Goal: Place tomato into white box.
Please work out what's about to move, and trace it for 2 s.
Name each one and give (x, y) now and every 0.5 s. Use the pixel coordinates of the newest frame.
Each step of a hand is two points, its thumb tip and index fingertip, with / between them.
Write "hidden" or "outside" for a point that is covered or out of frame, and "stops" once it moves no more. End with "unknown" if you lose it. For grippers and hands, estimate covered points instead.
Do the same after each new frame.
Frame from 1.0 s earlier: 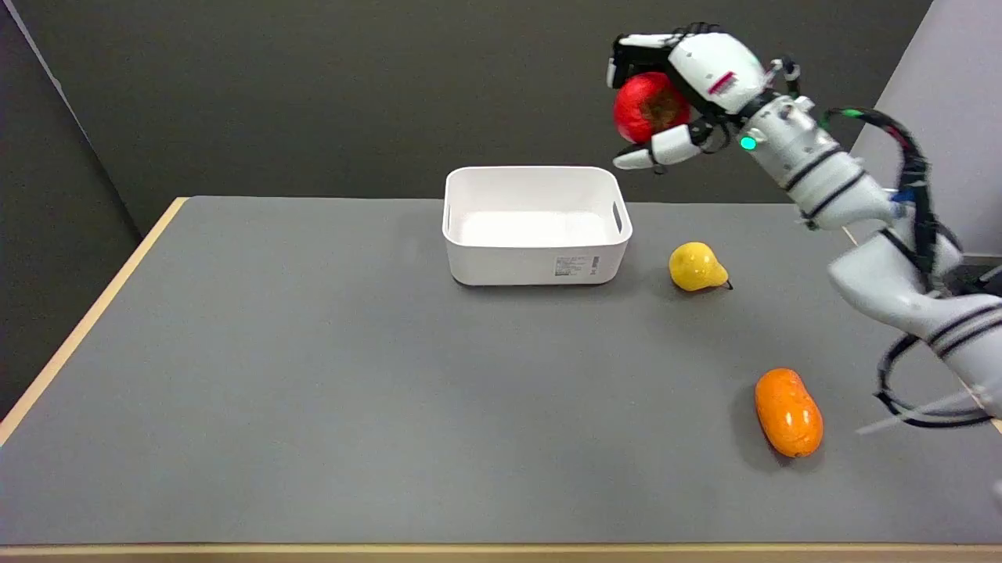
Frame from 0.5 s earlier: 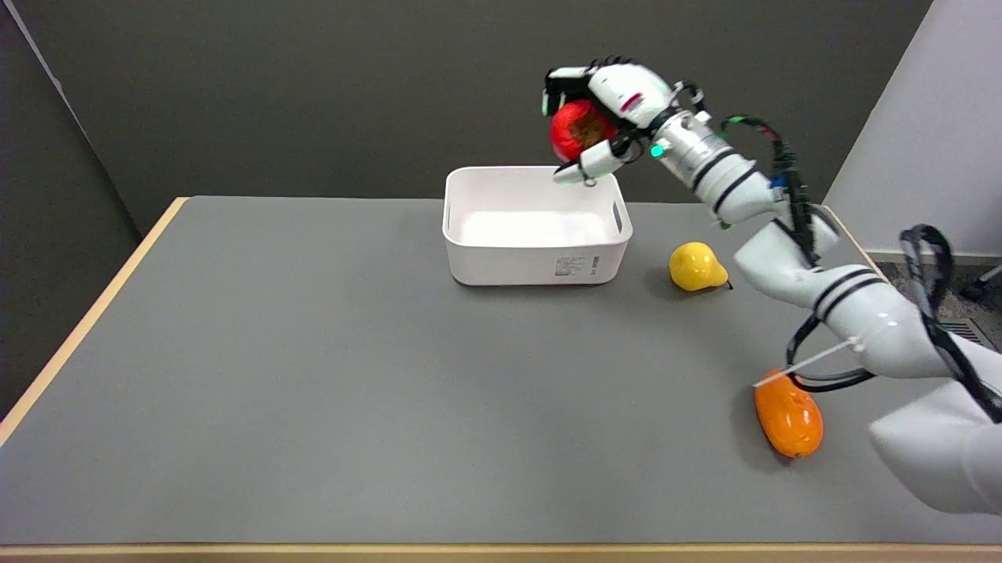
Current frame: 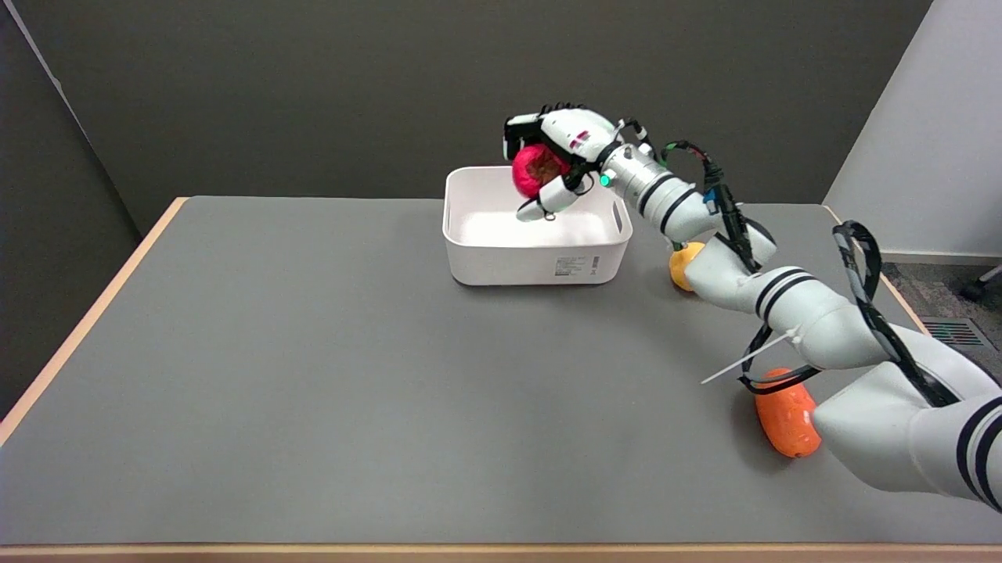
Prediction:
red tomato: (540, 170) (514, 169) (509, 236) (500, 242) (490, 248)
white five-fingered robot hand: (520, 216)/(509, 155) (490, 189)/(488, 133) (488, 180)/(492, 119) (506, 166)/(515, 104) (524, 153)/(539, 89)

